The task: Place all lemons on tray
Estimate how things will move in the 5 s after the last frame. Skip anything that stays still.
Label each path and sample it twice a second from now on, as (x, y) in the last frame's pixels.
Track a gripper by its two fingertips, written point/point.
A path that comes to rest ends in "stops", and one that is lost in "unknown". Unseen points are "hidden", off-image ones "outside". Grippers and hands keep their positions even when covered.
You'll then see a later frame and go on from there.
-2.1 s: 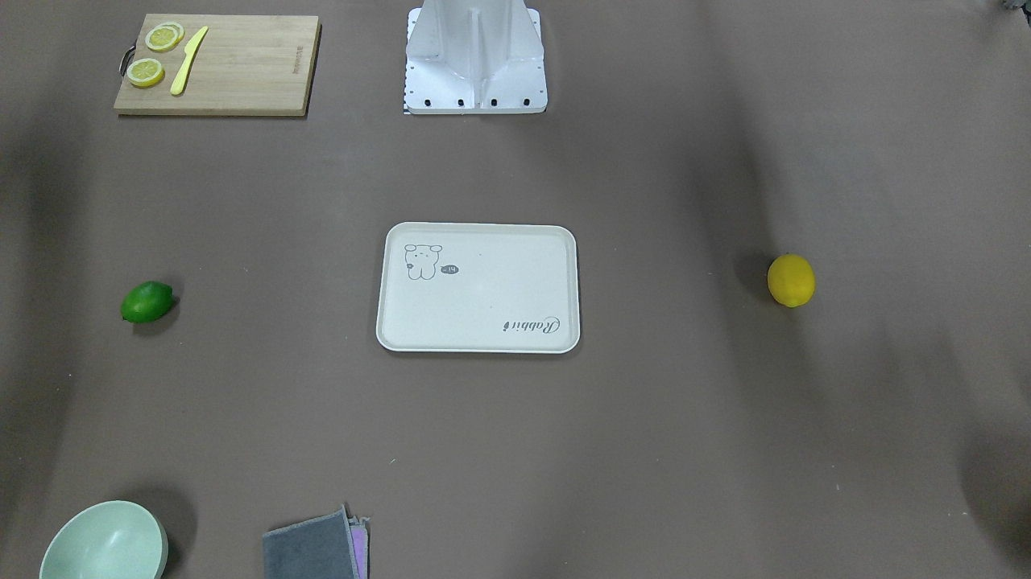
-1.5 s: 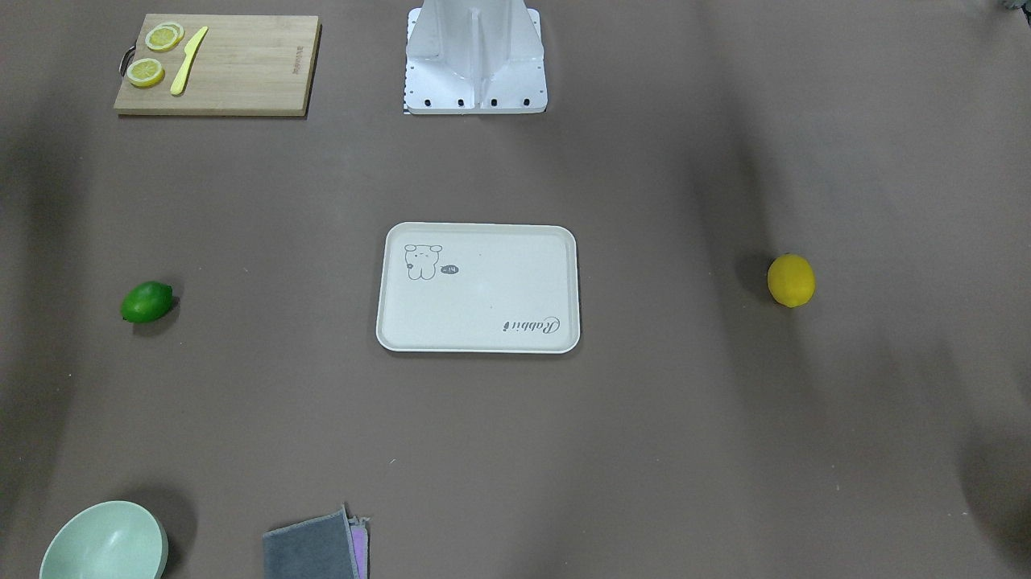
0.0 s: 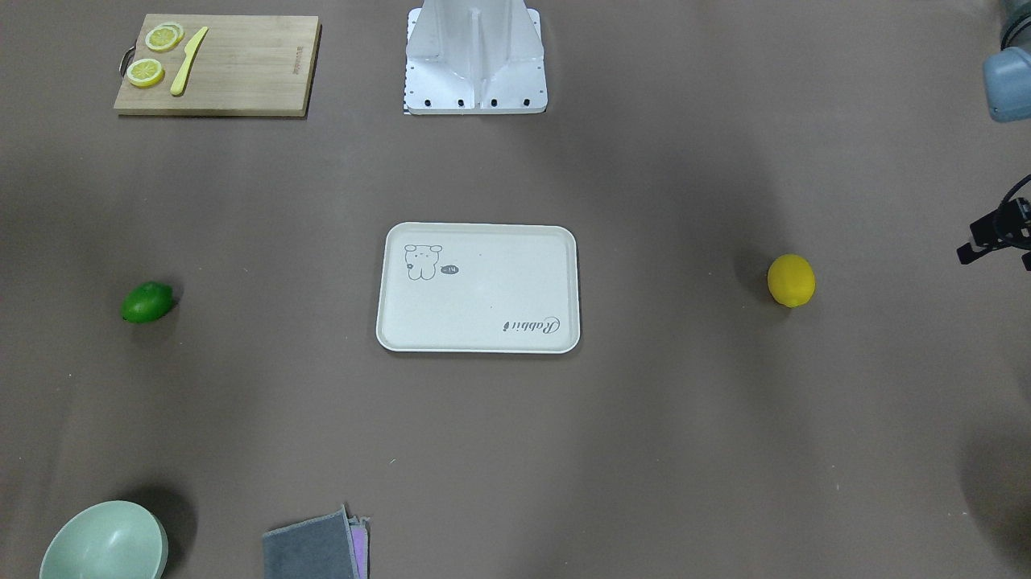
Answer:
robot's left gripper: (1019, 265)/(962, 258) (944, 253)/(884, 248) (889, 257)/(829, 248) (873, 292)/(818, 283) (846, 297)/(791, 290) (839, 288)/(787, 282) (833, 287)/(781, 281) (822, 285)/(771, 281) (810, 283)/(760, 278) stops
robot's right gripper: outside (28, 216)/outside (61, 221)/outside (76, 236)/outside (98, 273)/(21, 271) (102, 296)/(27, 294) (133, 320)/(64, 316) (146, 294)/(79, 289) (157, 291)/(93, 286) (168, 300)/(109, 296) (168, 301)/(121, 298)

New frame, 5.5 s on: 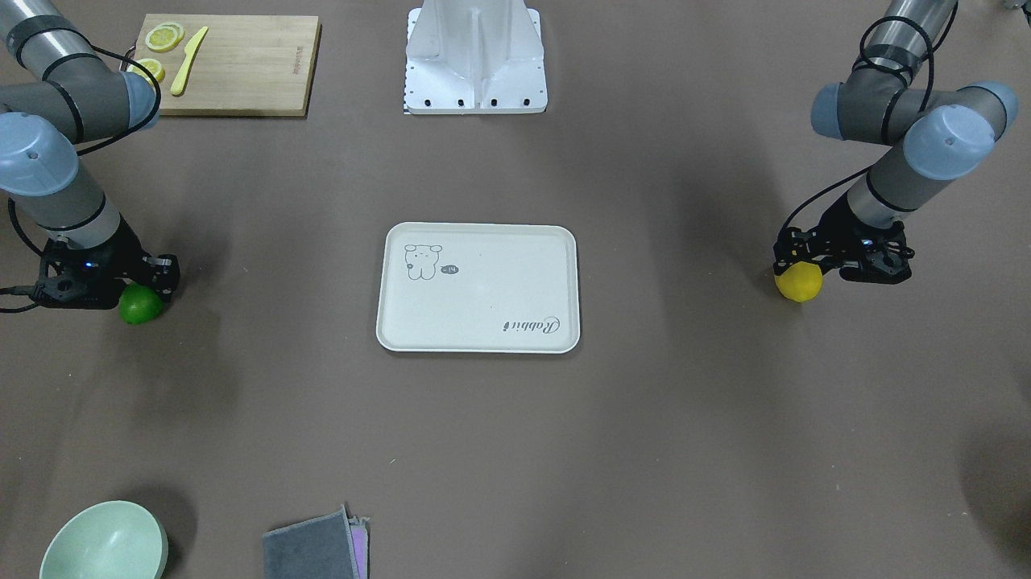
green lemon: (142, 302) (143, 272) (151, 243) (258, 242) (365, 241) (417, 261) (417, 279) stops
yellow lemon: (797, 277) (788, 270) (774, 263) (688, 247) (603, 232) (557, 229) (547, 260) (549, 268) stops
robot's left gripper: (809, 276)/(774, 273) (814, 268)/(779, 265) (773, 252)/(730, 253) (680, 236)/(636, 240) (615, 222)/(573, 227) (573, 221)/(533, 228) (561, 252)/(523, 259) (566, 266)/(529, 272) (567, 268)/(530, 275) (566, 268)/(529, 274) (578, 267)/(525, 274)
robot's right gripper: (168, 298)/(132, 297) (166, 274)/(128, 272) (196, 226)/(152, 222) (301, 229)/(259, 224) (399, 237)/(359, 232) (441, 260)/(404, 254) (441, 279)/(406, 274) (442, 283)/(407, 278) (438, 282)/(404, 278) (440, 283)/(396, 278) (448, 281)/(391, 275)

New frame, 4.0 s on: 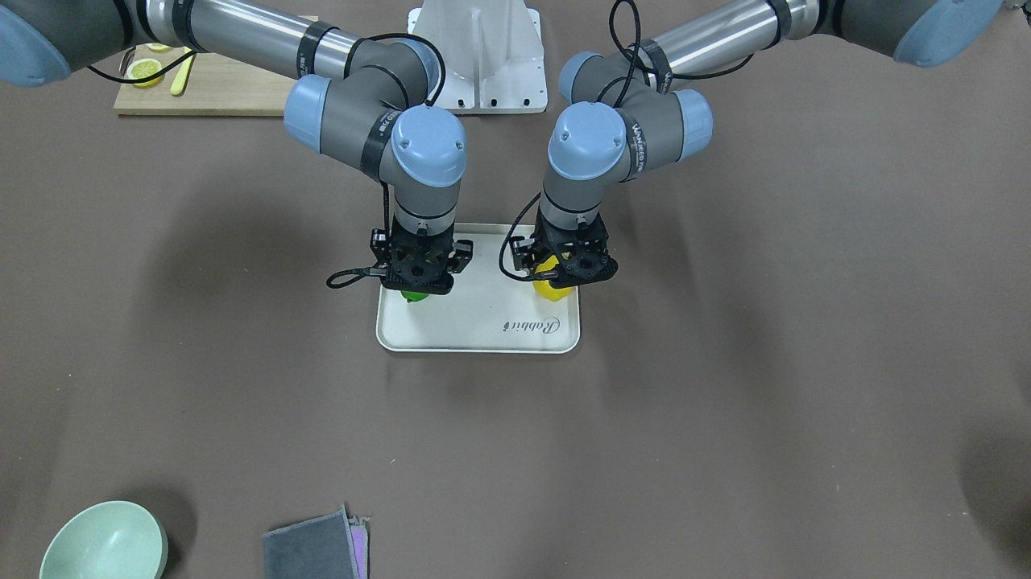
robot's left gripper: (567, 268)/(530, 275) (566, 268)/(529, 274) (578, 267)/(525, 274) (642, 256)/(584, 261) (816, 268)/(754, 267) (955, 260)/(892, 256) (1015, 236)/(956, 229) (1024, 207)/(969, 201) outside/(988, 195) outside/(1018, 188) outside
robot's right gripper: (438, 282)/(404, 278) (440, 283)/(396, 278) (448, 281)/(391, 275) (419, 249)/(354, 243) (251, 246)/(176, 245) (59, 243)/outside outside outside outside outside outside

